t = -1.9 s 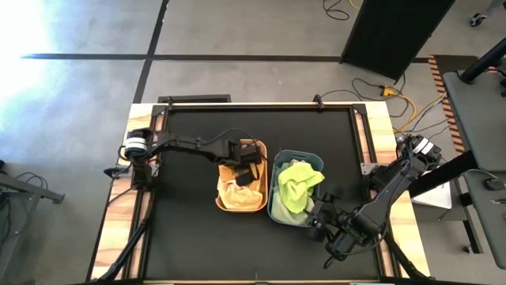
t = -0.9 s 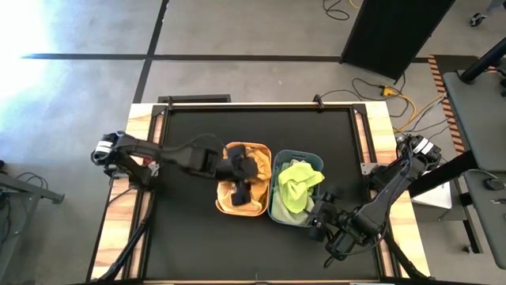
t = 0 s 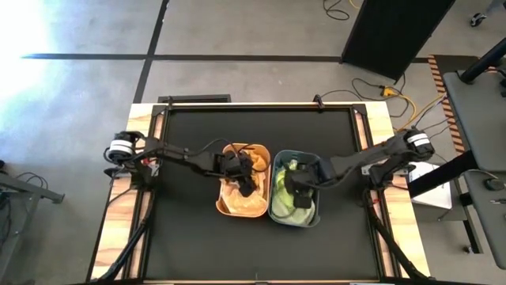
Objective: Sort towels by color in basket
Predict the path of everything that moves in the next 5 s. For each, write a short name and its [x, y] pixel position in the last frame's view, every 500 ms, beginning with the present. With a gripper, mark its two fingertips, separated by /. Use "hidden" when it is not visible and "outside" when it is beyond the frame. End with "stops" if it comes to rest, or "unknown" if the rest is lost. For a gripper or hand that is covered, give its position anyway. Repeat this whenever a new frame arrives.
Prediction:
left gripper: [244, 169]/[240, 175] [234, 180]/[231, 185] [229, 181]/[226, 185] [234, 178]/[231, 183] [239, 175]/[236, 180] [244, 172]/[241, 178] [243, 169]/[240, 175] [229, 171]/[227, 177] [240, 166]/[239, 173] [242, 170]/[240, 177] [244, 164]/[239, 172]
right gripper: [289, 170]/[286, 183] [279, 176]/[279, 183] [275, 170]/[276, 177] [283, 171]/[283, 179] [291, 172]/[290, 180] [299, 173]/[297, 182] [299, 174]/[297, 183] [299, 174]/[296, 183] [293, 182]/[289, 187] [286, 182]/[286, 188] [281, 188]/[281, 192]

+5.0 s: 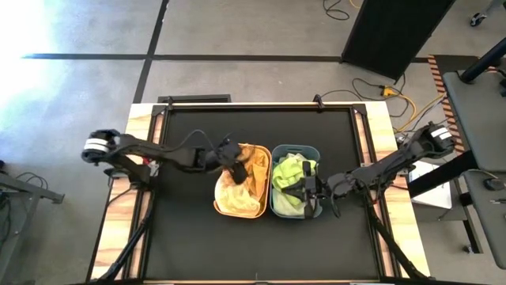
left gripper: [244, 164]/[239, 172] [236, 163]/[230, 176] [224, 157]/[221, 174] [215, 158]/[216, 173] [209, 160]/[211, 172] [203, 159]/[202, 171] stops
right gripper: [281, 188]/[281, 192] [289, 173]/[289, 176] [310, 153]/[310, 156] [324, 154]/[324, 157] [323, 166]/[323, 169] [323, 170]/[323, 173] [321, 170]/[321, 174] [317, 173]/[317, 177] stops

